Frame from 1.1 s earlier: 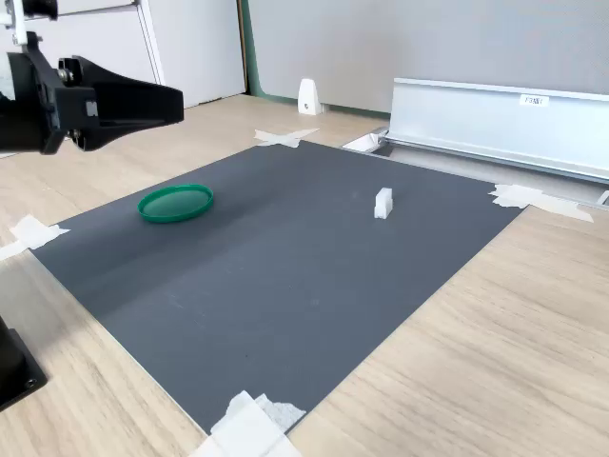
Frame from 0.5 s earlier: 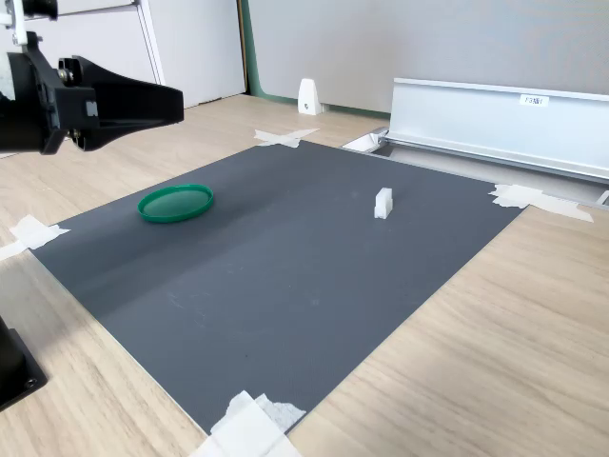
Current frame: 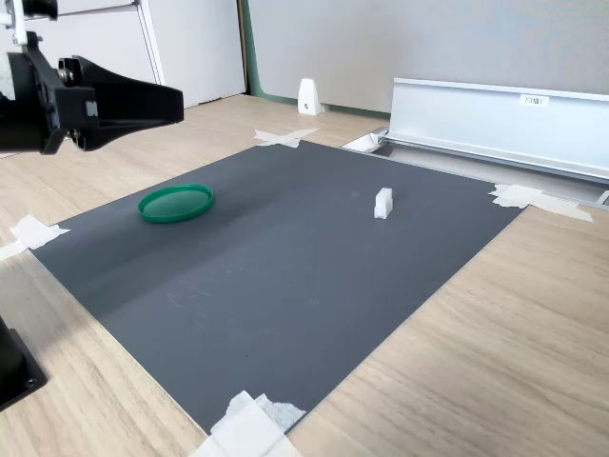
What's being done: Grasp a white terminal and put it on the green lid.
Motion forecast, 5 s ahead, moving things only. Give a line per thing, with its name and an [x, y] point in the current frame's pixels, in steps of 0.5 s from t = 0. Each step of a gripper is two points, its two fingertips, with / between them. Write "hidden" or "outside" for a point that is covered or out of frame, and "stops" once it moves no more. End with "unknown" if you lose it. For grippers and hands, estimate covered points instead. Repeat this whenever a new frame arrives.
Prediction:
white terminal block: [383, 203] [383, 203] [383, 203] [383, 203] [383, 203] [383, 203] [383, 203] [382, 203] [314, 191] [202, 172] [191, 183]
gripper: [173, 104]/[173, 104] [174, 108]/[174, 108] [186, 106]/[186, 106] [221, 122]/[221, 122] [264, 144]/[290, 148] [318, 148]/[377, 157] [352, 181]/[411, 190] [359, 203]/[407, 212] [360, 169]/[369, 170] [204, 172]/[213, 173] [167, 176]/[176, 177]

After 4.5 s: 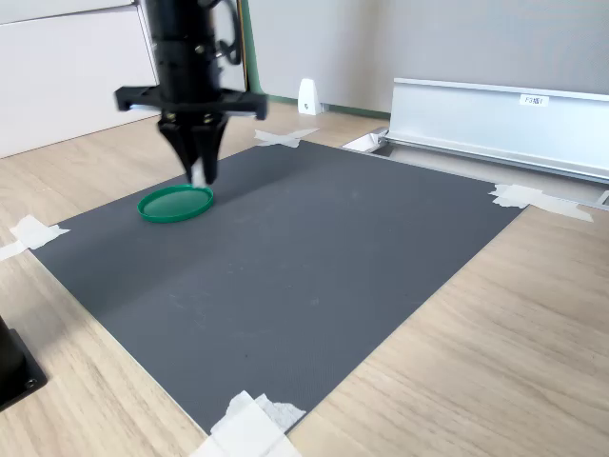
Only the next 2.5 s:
white terminal block: [202, 172] [191, 183] [180, 193] [180, 198] [190, 196] [190, 196]
gripper: [204, 172]/[213, 173] [167, 176]/[176, 177] [162, 192]/[183, 193] [172, 182]/[220, 179] [168, 100]/[169, 100] [179, 31]/[179, 31]

